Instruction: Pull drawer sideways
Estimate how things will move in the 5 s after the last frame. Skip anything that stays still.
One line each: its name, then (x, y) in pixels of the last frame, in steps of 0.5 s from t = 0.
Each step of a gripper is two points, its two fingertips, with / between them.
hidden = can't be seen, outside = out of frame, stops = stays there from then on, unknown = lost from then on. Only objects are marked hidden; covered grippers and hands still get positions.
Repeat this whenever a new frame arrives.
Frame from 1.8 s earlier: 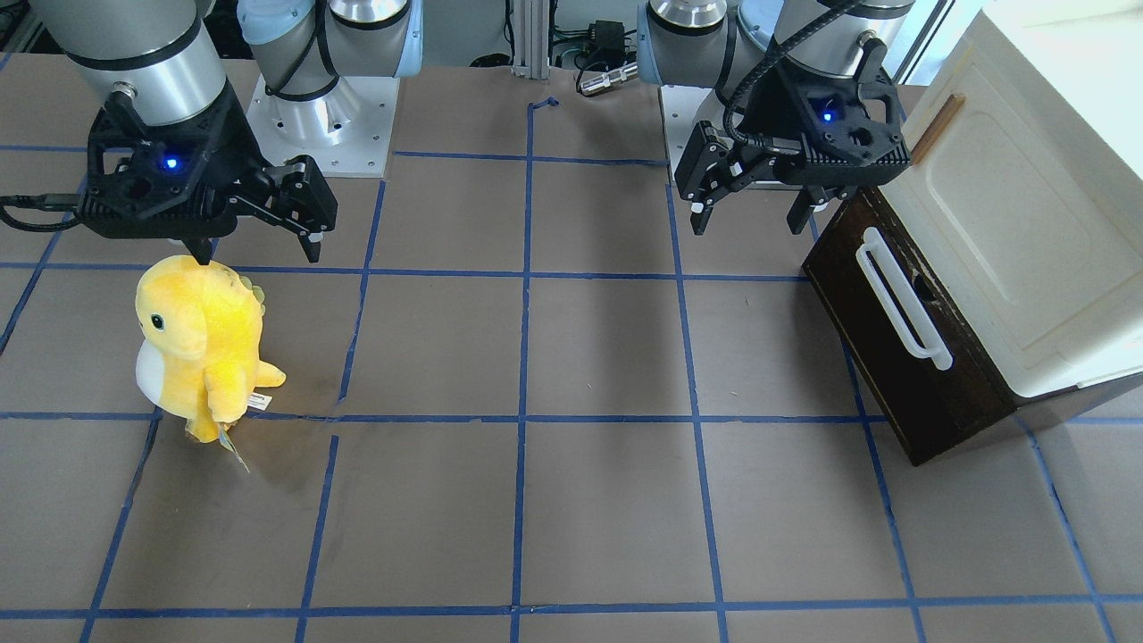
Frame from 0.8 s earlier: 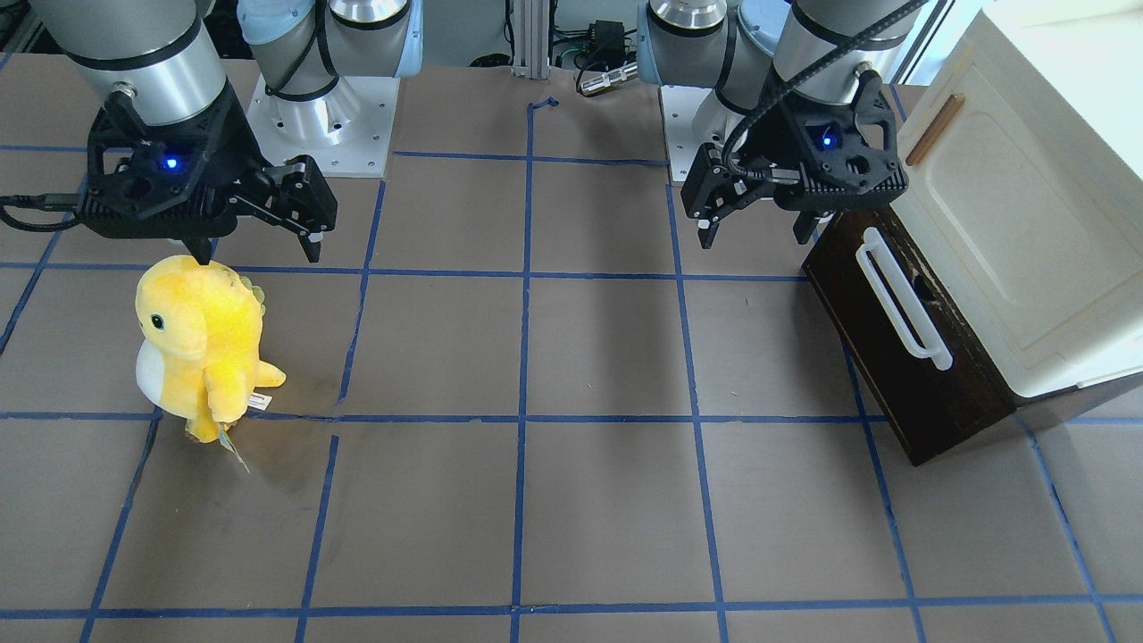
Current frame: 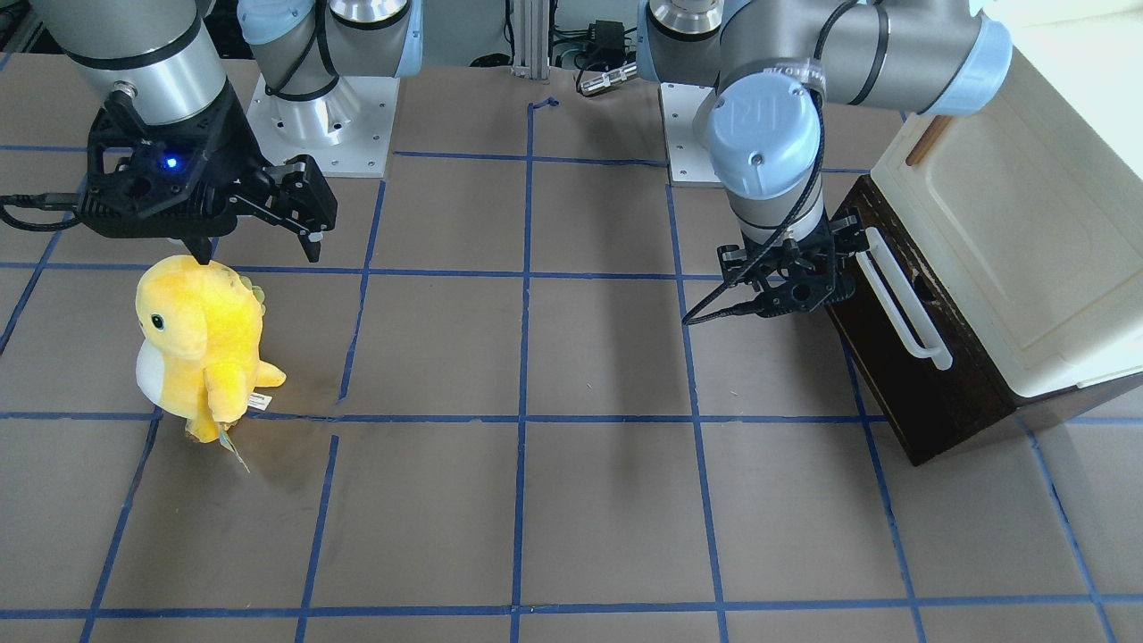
robot's left gripper: (834, 263)/(759, 284) (850, 275)/(783, 295) (861, 280)/(799, 299) (878, 282)/(819, 302) (881, 286)/(823, 305) (881, 287)/(823, 306) (881, 288)/(823, 306) (891, 285)/(833, 303) (904, 284)/(849, 301) (913, 284)/(867, 298) (907, 287)/(875, 297)

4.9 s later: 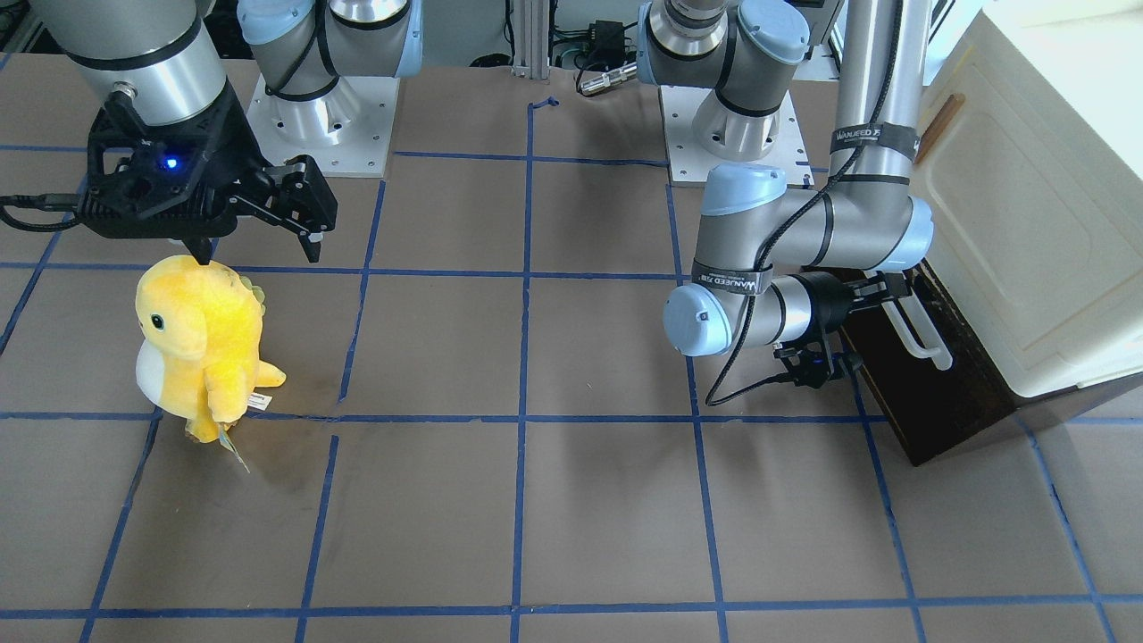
dark wooden drawer with white handle: (943, 311) (943, 311) (943, 311) (941, 311) (937, 311) (931, 312) (926, 314) (920, 315) (916, 315) stops
robot's left gripper: (910, 285)/(871, 298) (900, 289)/(883, 295) (897, 291)/(883, 295) (894, 291)/(880, 296) (886, 293)/(872, 297) (875, 294)/(861, 299) (866, 296)/(853, 300) (859, 297)/(846, 301) (853, 298)/(840, 302) (845, 298)/(832, 302) (838, 300)/(825, 303)

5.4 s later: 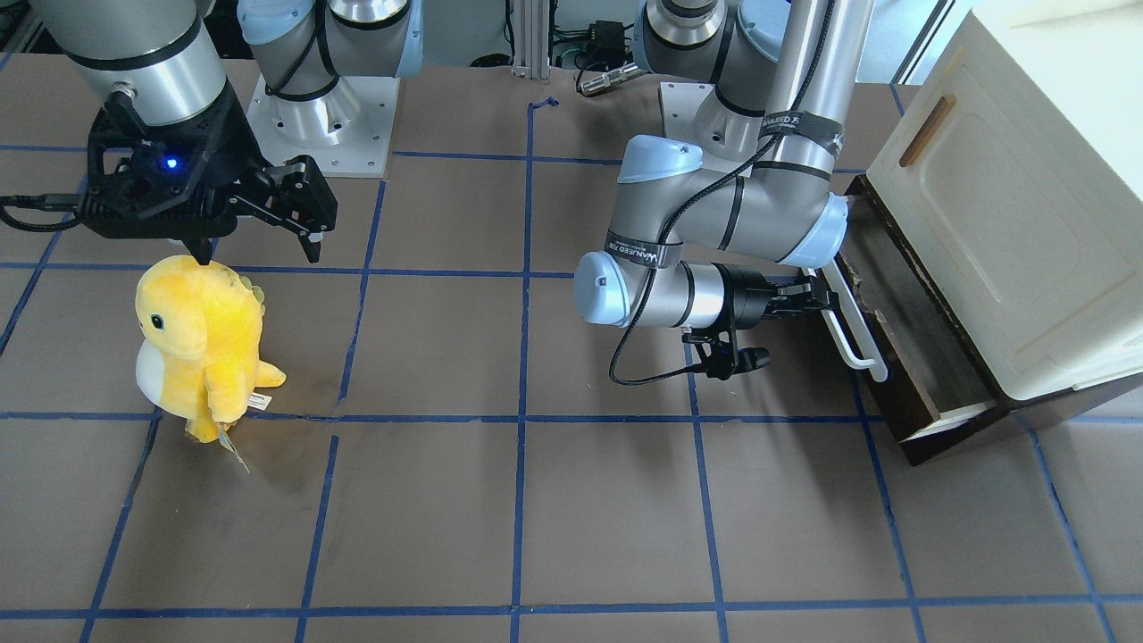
robot's left gripper: (837, 300)/(824, 304) (837, 301)/(824, 304) (846, 299)/(814, 308) (846, 300)/(813, 308) (842, 303)/(811, 310) (837, 306)/(821, 310) (831, 306)/(817, 310) (821, 309)/(807, 312) (813, 310)/(800, 314) (808, 310)/(794, 314) (817, 305)/(773, 314)

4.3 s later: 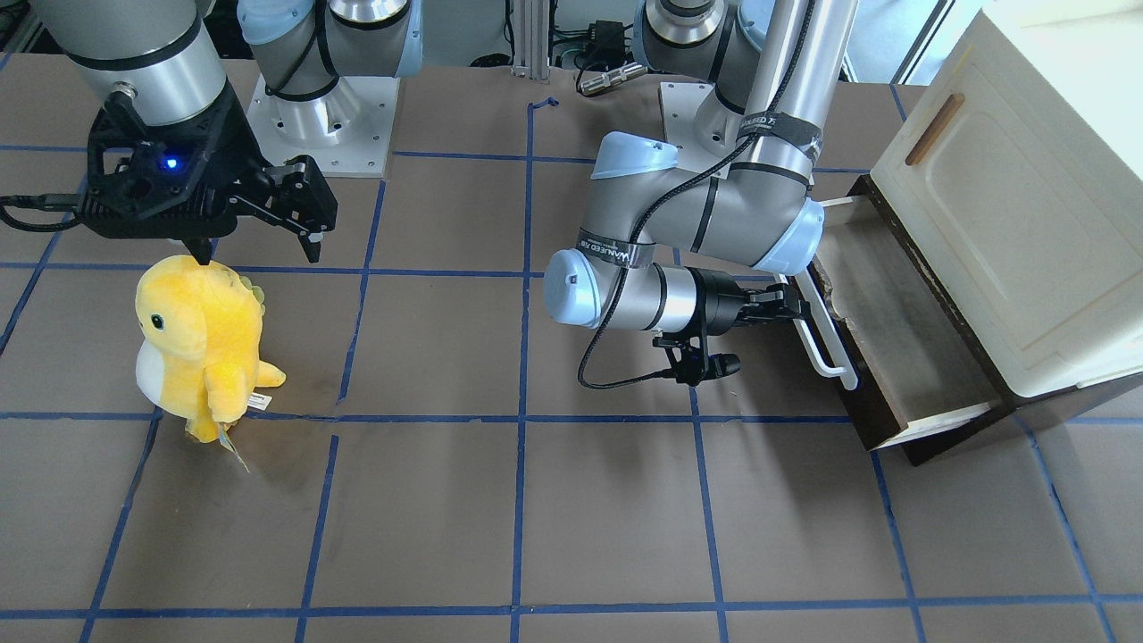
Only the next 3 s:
robot's left gripper: (809, 310)/(795, 314) (813, 308)/(786, 315) (810, 292)/(745, 302) (802, 237)/(721, 244) (780, 214)/(692, 215) (815, 227)/(724, 228) (787, 240)/(700, 240)

